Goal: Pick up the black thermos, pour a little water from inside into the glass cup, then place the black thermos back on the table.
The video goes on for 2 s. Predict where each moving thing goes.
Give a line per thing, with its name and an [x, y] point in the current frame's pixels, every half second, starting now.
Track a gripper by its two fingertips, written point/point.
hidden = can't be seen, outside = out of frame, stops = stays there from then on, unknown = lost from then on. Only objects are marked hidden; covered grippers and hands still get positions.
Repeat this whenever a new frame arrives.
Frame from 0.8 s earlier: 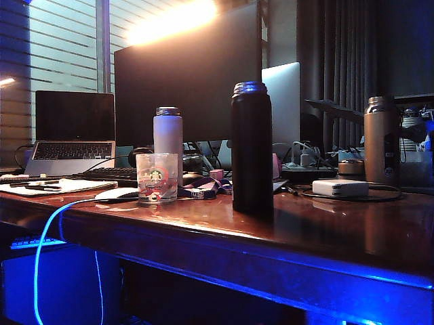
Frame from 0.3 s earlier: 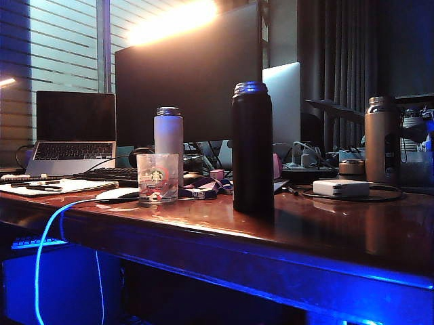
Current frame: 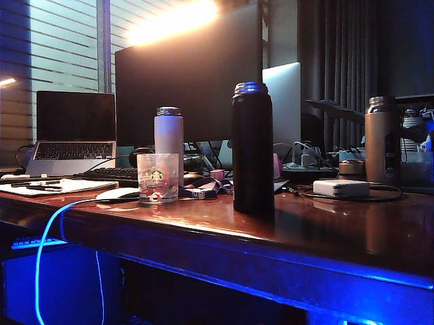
robot's left gripper: outside/[5, 5] outside outside outside outside

